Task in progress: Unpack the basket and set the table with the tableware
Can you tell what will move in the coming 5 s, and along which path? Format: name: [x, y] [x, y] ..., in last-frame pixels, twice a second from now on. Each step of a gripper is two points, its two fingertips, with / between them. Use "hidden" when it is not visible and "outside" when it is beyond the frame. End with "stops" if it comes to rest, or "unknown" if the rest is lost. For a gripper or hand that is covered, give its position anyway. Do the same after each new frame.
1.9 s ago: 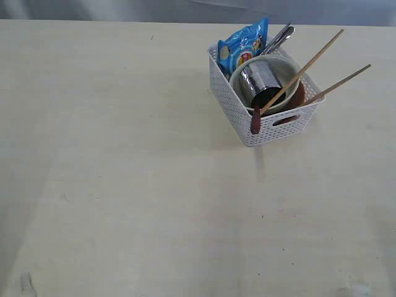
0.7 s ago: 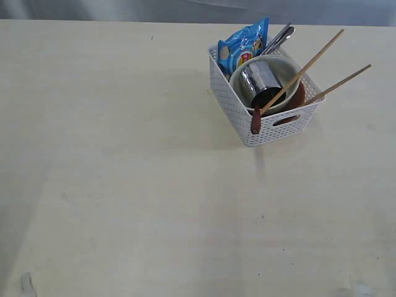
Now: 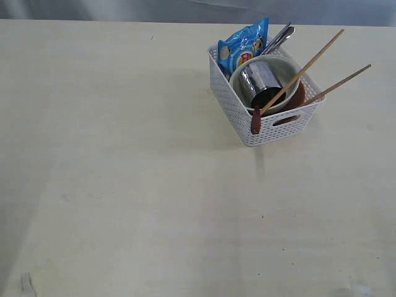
wooden chopstick: [301, 72] [301, 72] [301, 72] [301, 72] [301, 73] [302, 70] [310, 50] [306, 33] [240, 94] [199, 155] [213, 145]
wooden chopstick: [327, 91] [327, 91] [327, 91] [327, 91] [327, 91] [327, 91] [329, 91] [330, 91] [330, 91] [330, 91] [334, 88]
dark brown wooden spoon: [256, 110] [256, 110] [256, 110] [256, 110] [256, 110] [257, 111] [260, 112] [262, 113] [262, 113] [262, 113] [268, 111]
robot's right gripper: outside outside [289, 32]/[313, 47] [292, 14]/[322, 35] [307, 39]/[336, 59] [316, 51]/[319, 54] [327, 22]/[330, 25] outside [199, 66]/[204, 67] [194, 118]/[198, 118] [211, 112]/[215, 112]

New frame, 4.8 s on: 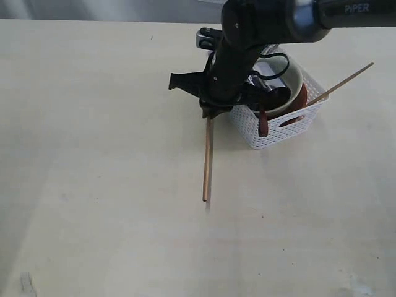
wooden chopstick: [207, 148] [222, 141] [235, 131] [233, 131] [216, 145] [218, 154] [223, 157] [226, 158] stops
wooden chopstick: [330, 91] [340, 85] [352, 82] [359, 82] stops
dark brown wooden spoon: [262, 113] [277, 107] [290, 103] [296, 101] stops
white perforated basket: [267, 98] [278, 93] [290, 89] [297, 88] stops
robot's right gripper: [205, 114]/[209, 115] [219, 109]/[223, 109] [239, 101]/[243, 102] [229, 94]/[233, 94] [214, 115]/[218, 116] [217, 122]/[221, 123] [216, 123]/[234, 126] [215, 75]/[236, 77] [338, 28]/[380, 31] [359, 84]/[393, 99] [373, 61]/outside

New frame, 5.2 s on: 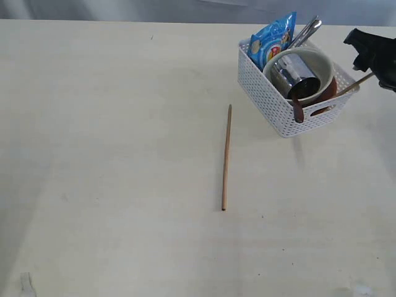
wooden chopstick: [359, 82] [357, 83] [361, 81] [377, 70] [342, 92] [294, 122] [247, 152] [238, 158] [240, 157] [241, 156] [241, 154]
dark brown wooden spoon: [296, 101] [299, 102] [311, 107] [314, 108] stops
robot's right gripper: [360, 66]/[387, 83] [363, 76]/[371, 82] [371, 67]/[373, 69] outside outside [235, 99]/[238, 99] [235, 113]/[238, 113] [242, 122]/[244, 122] stops

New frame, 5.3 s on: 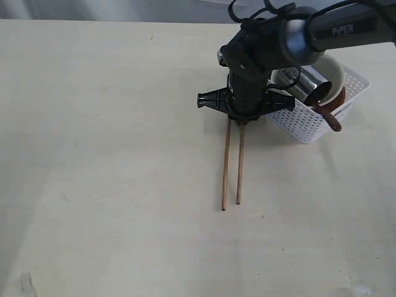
wooden chopstick: [241, 153] [250, 153] [258, 154] [258, 154] [258, 154] [258, 154] [255, 154] [246, 154] [233, 154] stops
robot's right gripper: [241, 122]/[244, 122] [235, 121]/[256, 122] [236, 110]/[258, 110] [273, 115]/[273, 115] [271, 137]/[271, 137] [265, 141]/[265, 141] [259, 143]/[259, 143] [246, 144]/[247, 144] [234, 150]/[235, 150] [245, 133]/[245, 133] [345, 44]/[345, 44]

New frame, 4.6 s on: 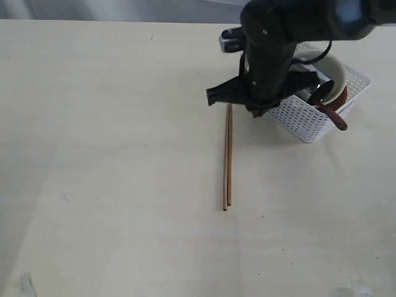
dark brown wooden spoon: [319, 106] [319, 106] [319, 106] [319, 106] [319, 106] [319, 106] [319, 106] [320, 104] [323, 98] [325, 92] [328, 88]
robot's right gripper: [255, 115]/[255, 115] [352, 54]/[352, 54] [321, 97]/[354, 92] [316, 114]/[345, 111] [317, 119]/[346, 116] [322, 120]/[344, 119] [324, 121]/[347, 119] [325, 131]/[347, 130] [330, 131]/[343, 130] [336, 126]/[348, 125] [346, 114]/[359, 113]

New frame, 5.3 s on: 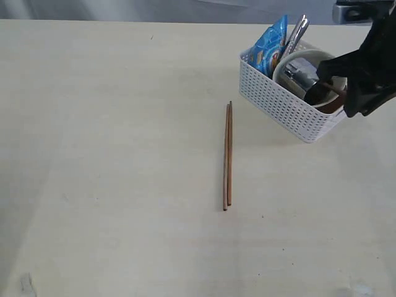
dark brown wooden spoon: [329, 87] [334, 89] [337, 108] [336, 95] [321, 118] [282, 69] [259, 83] [261, 149] [265, 182] [265, 188] [265, 171]
robot's right gripper: [348, 113]/[361, 111] [355, 115]/[369, 113] [359, 136]/[373, 135] [366, 119]/[380, 118] [359, 136]/[370, 130] outside [233, 30]/[216, 27] [293, 116]/[278, 118] [278, 123]/[265, 123] [262, 134]/[251, 134] [263, 119]/[252, 119]

